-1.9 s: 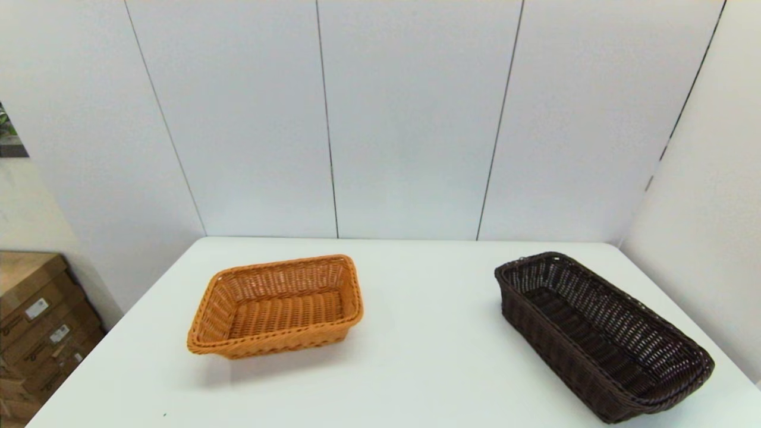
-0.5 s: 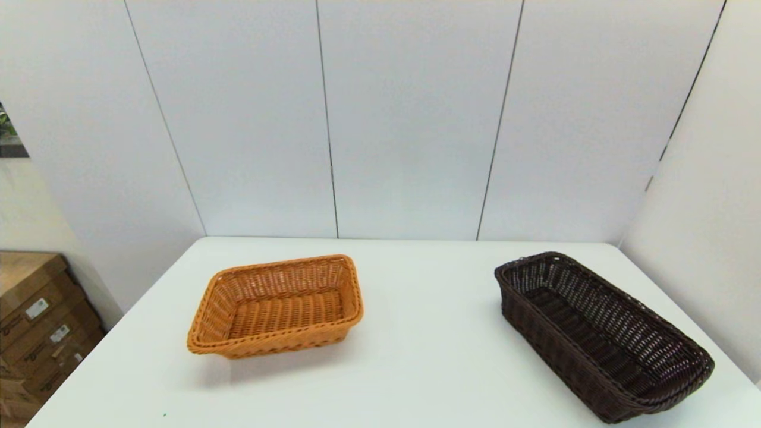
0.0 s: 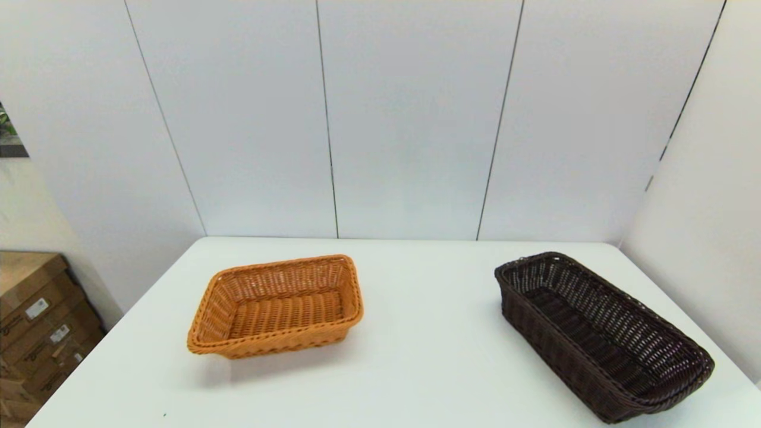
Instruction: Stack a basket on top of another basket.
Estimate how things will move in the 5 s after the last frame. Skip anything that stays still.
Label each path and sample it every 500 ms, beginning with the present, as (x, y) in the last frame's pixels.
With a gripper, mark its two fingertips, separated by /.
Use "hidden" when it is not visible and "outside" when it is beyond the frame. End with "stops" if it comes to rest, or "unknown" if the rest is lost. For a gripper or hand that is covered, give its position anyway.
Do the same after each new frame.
orange wicker basket: (278, 306) (278, 306) (278, 306) (278, 306) (278, 306) (278, 306) (278, 306) (278, 306) (281, 306) (288, 306) (295, 306)
robot's left gripper: outside outside outside (36, 370)/(119, 356) (111, 332)/(180, 301) (153, 313)/(210, 288) (175, 324)/(228, 303) (188, 335)/(238, 314) (200, 336)/(237, 321) (214, 331)/(226, 326) (222, 325)/(234, 320)

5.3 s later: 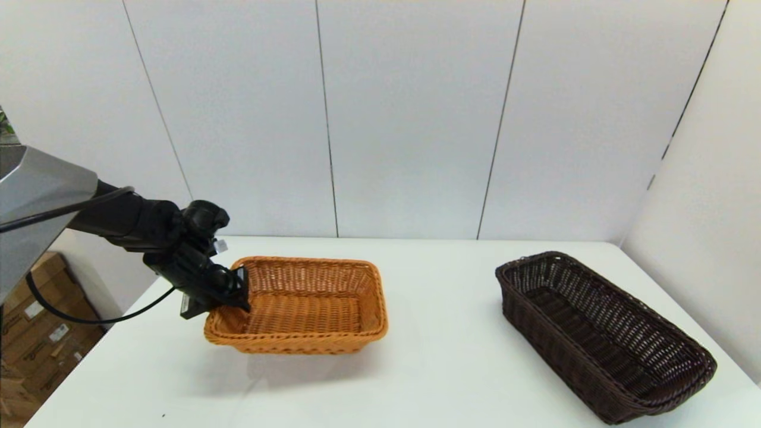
orange wicker basket: (298, 306) (316, 295) (330, 292) (356, 294) (371, 299) (375, 303) (376, 307) (379, 310) (380, 308) stops
robot's left gripper: (237, 316)/(248, 311) (255, 307)/(262, 303) (265, 306)/(271, 303) (292, 306)/(298, 303) (310, 308)/(316, 306) (311, 311)/(316, 309) stops

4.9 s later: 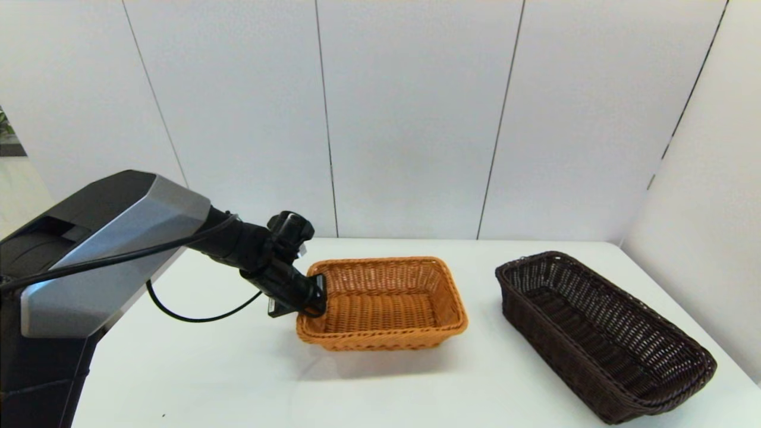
robot's left gripper: (315, 314)/(321, 312) (315, 314)/(321, 312) (315, 315)/(321, 313) (312, 317)/(322, 315) (303, 319)/(333, 312) (299, 314)/(337, 305) (292, 294)/(336, 283) (246, 288)/(299, 285) (137, 369)/(200, 385) outside outside

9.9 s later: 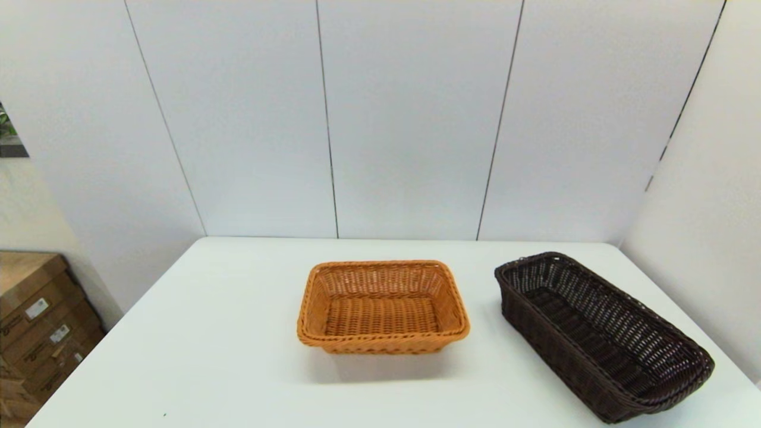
robot's right gripper: outside outside outside outside outside (757, 339)/outside (672, 331)/(744, 323) (642, 349)/(712, 348) (653, 363)/(739, 396) (655, 376)/(743, 427) (633, 372)/outside

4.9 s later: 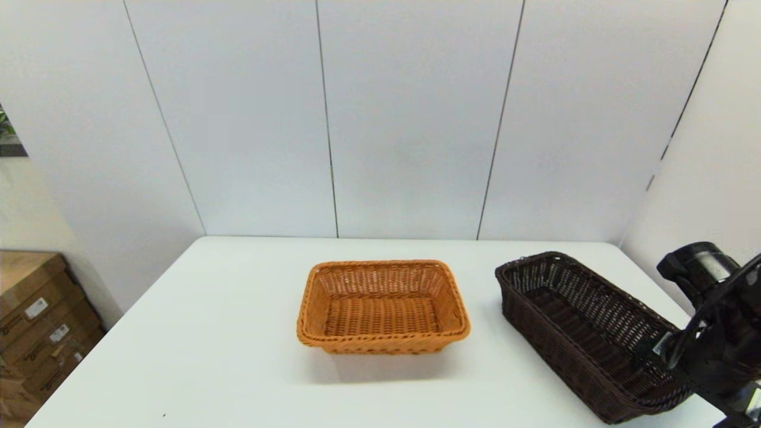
dark brown wicker basket: (599, 335) (599, 335) (599, 335) (599, 335) (599, 335) (599, 335) (598, 334) (589, 328) (591, 328) (595, 320) (603, 290)
robot's right gripper: (636, 372)/outside (633, 362)/(701, 418) (631, 369)/(699, 424) (628, 371)/(696, 425) (624, 368)/(691, 420) (621, 368)/(687, 420) (622, 369)/(685, 419) (645, 386)/(661, 399) (655, 390)/(665, 398) (664, 366)/(674, 374) (671, 332)/(681, 340)

